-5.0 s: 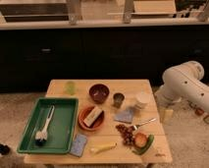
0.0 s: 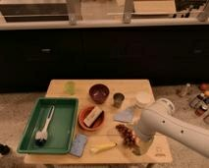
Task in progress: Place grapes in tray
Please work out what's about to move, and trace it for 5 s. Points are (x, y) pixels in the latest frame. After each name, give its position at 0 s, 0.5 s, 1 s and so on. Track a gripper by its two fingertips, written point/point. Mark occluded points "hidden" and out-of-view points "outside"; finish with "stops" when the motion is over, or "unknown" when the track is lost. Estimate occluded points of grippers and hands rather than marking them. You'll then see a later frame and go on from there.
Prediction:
robot's right gripper: (142, 153)/(128, 128) (140, 153)/(126, 129) (139, 154)/(126, 130) (139, 154)/(126, 130) (138, 153)/(126, 132) (138, 153)/(126, 132) (137, 151)/(128, 134) (138, 152)/(127, 132) (136, 148)/(130, 136) (136, 151)/(128, 135) (136, 156)/(123, 132)

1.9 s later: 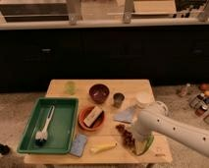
robot's right gripper: (138, 153)/(126, 131) (137, 151)/(127, 133) (138, 152)/(127, 133) (137, 151)/(128, 134) (137, 150)/(129, 135) (136, 149)/(129, 137) (137, 156)/(123, 132) (135, 155)/(123, 131) (133, 152)/(123, 128) (130, 151)/(121, 127) (130, 150)/(122, 126)

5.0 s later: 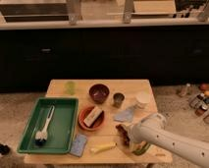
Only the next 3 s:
robot's right gripper: (130, 150)/(122, 126) (128, 145)/(122, 129) (126, 138)/(125, 136) (125, 139)/(124, 137) (124, 140)/(124, 138) (123, 140)/(122, 138) (125, 133)/(124, 132)

